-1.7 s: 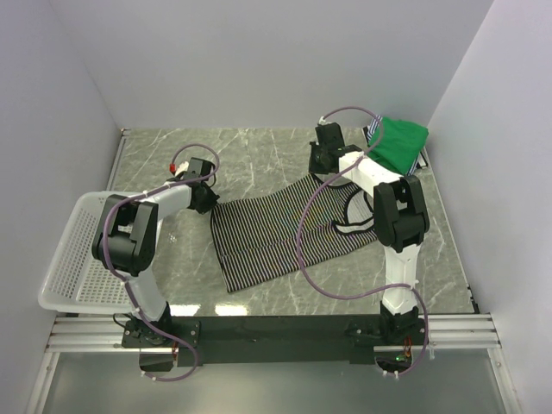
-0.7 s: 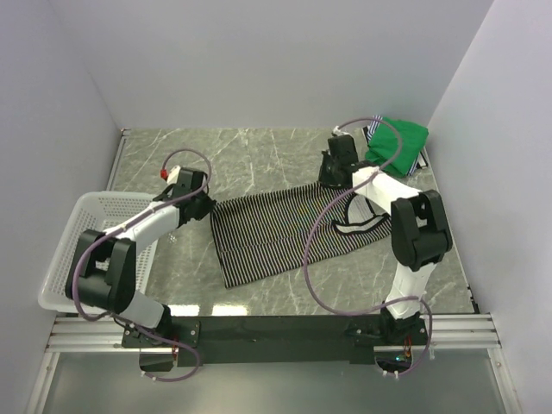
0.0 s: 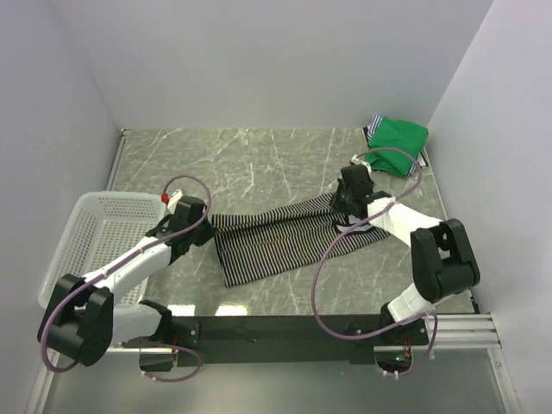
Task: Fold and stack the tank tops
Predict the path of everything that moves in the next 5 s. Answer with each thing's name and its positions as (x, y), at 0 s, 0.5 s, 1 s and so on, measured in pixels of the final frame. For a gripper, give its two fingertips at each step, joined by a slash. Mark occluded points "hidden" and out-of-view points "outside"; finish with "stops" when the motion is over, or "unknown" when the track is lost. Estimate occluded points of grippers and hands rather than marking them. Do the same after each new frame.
robot's left gripper: (215, 230)/(215, 230) (219, 240)/(219, 240) (222, 248)/(222, 248) (219, 250)/(219, 250) (227, 221)/(227, 221) (235, 236)/(235, 236) (235, 274)/(235, 274) (228, 275)/(228, 275) (224, 256)/(229, 251) (212, 274)/(223, 263) (213, 270)/(224, 260)
robot's right gripper: (335, 205)/(335, 205) (339, 215)/(339, 215) (341, 216)/(341, 216) (343, 218)/(343, 218) (342, 227)/(342, 227) (338, 223)/(338, 223) (321, 209)/(321, 209) (323, 208)/(330, 209) (300, 220)/(309, 220) (258, 310)/(269, 300) (252, 323)/(264, 309)

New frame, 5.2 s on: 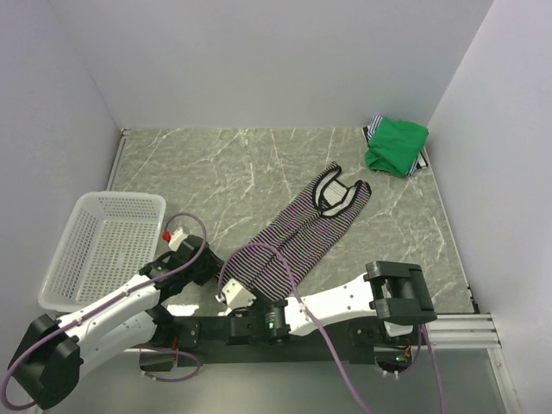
black and white striped tank top: (292, 241) (292, 241) (293, 238) (296, 235) (296, 235) (296, 235) (295, 235) (294, 238) (288, 249) (302, 244) (312, 238)
robot's left gripper: (216, 271)/(224, 264) (210, 276)/(221, 266) (212, 278)/(223, 268) (216, 275)/(226, 266) (220, 272)/(228, 265) (221, 270)/(224, 267) (221, 268)/(223, 266) (215, 265)/(215, 265) (201, 248)/(201, 248) (236, 213)/(236, 213) (281, 200)/(281, 200)
robot's right gripper: (254, 324)/(265, 310) (255, 321)/(263, 310) (259, 312)/(259, 312) (261, 307)/(261, 307) (259, 303)/(260, 301) (259, 313)/(268, 302) (261, 309)/(266, 303) (257, 308)/(257, 308) (217, 308)/(217, 308) (253, 274)/(253, 274) (291, 259)/(291, 259)

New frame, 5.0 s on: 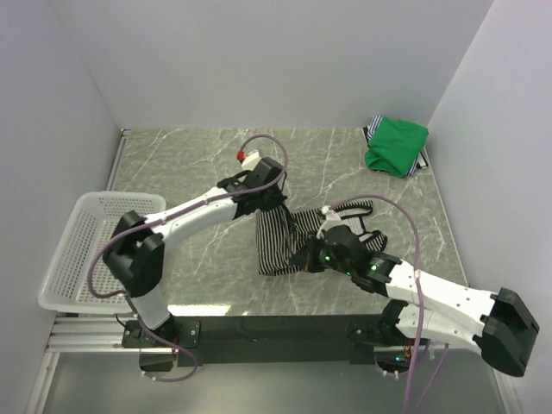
black and white striped tank top: (312, 238) (317, 238) (319, 238) (319, 238) (319, 238) (319, 239) (318, 241) (316, 242) (314, 243) (302, 245) (263, 246)
robot's left gripper: (281, 200)/(281, 200) (305, 201)/(305, 201) (312, 202)/(321, 199) (265, 183)/(272, 179) (264, 210)/(272, 205) (267, 216)/(275, 212) (263, 216)/(271, 211) (255, 227)/(264, 222) (260, 228)/(265, 224) (253, 222)/(253, 222) (211, 209)/(211, 209)
robot's right gripper: (291, 259)/(291, 259) (319, 256)/(319, 256) (325, 259)/(337, 264) (310, 254)/(324, 255) (272, 263)/(285, 260) (270, 271)/(285, 266) (278, 270)/(279, 270) (277, 271)/(277, 271) (276, 267)/(276, 267) (265, 270)/(265, 270) (213, 268)/(213, 268)

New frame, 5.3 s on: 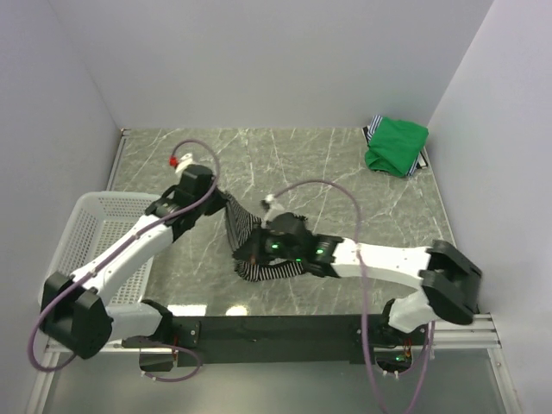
black and white striped tank top: (264, 245) (277, 243) (288, 242) (292, 242) (292, 242) (291, 243) (291, 244) (291, 244) (290, 243) (288, 233) (290, 227)
robot's left gripper: (226, 197)/(226, 197) (282, 196)/(282, 196) (308, 206)/(310, 206) (299, 186)/(305, 184) (268, 203)/(268, 203) (271, 215)/(272, 215) (266, 200)/(277, 197) (272, 186)/(280, 186) (271, 204)/(275, 204) (264, 230)/(266, 230) (254, 242)/(257, 241)
robot's right gripper: (234, 256)/(234, 256) (283, 256)/(283, 256) (310, 263)/(315, 266) (317, 254)/(329, 258) (289, 229)/(302, 231) (308, 242)/(320, 247) (314, 239)/(326, 244) (308, 265)/(314, 267) (313, 272)/(313, 272) (309, 220)/(309, 220) (310, 192)/(322, 197)

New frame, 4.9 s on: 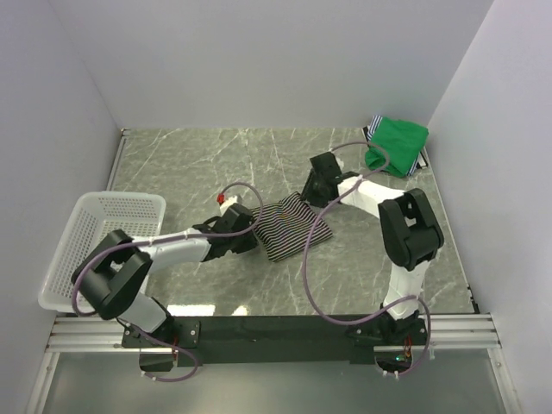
black and white striped tank top: (290, 227) (290, 227) (289, 227) (287, 226) (284, 223) (286, 205) (310, 169) (345, 149) (353, 140) (370, 131) (385, 128)
robot's left gripper: (254, 244)/(257, 243) (269, 210)/(273, 210) (262, 214)/(264, 214) (260, 218)/(263, 218) (263, 217)/(266, 216) (261, 197)/(264, 197) (245, 186)/(250, 186) (235, 195)/(240, 195) (237, 202)/(241, 201) (239, 203)/(243, 202) (241, 204)/(245, 203)
robot's right gripper: (303, 199)/(311, 202) (323, 212)/(336, 222) (307, 236)/(320, 249) (293, 236)/(303, 249) (295, 233)/(302, 240) (304, 220)/(304, 220) (328, 166)/(329, 166) (359, 135)/(359, 135) (362, 127)/(363, 126) (384, 118)/(385, 118) (402, 123)/(403, 123)

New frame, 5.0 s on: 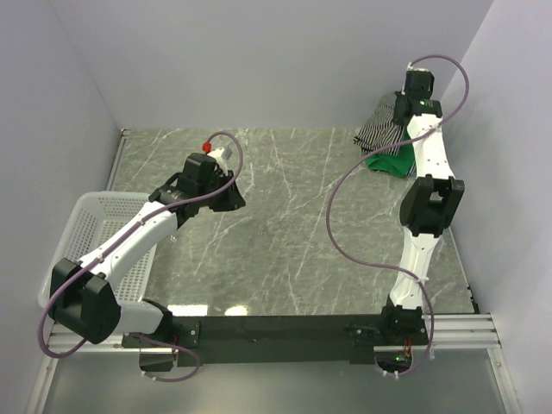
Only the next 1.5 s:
black and white striped tank top: (385, 128) (389, 142) stops
robot's right gripper: (402, 121)/(402, 121) (408, 142)/(419, 146) (394, 150)/(413, 160) (342, 178)/(367, 186)

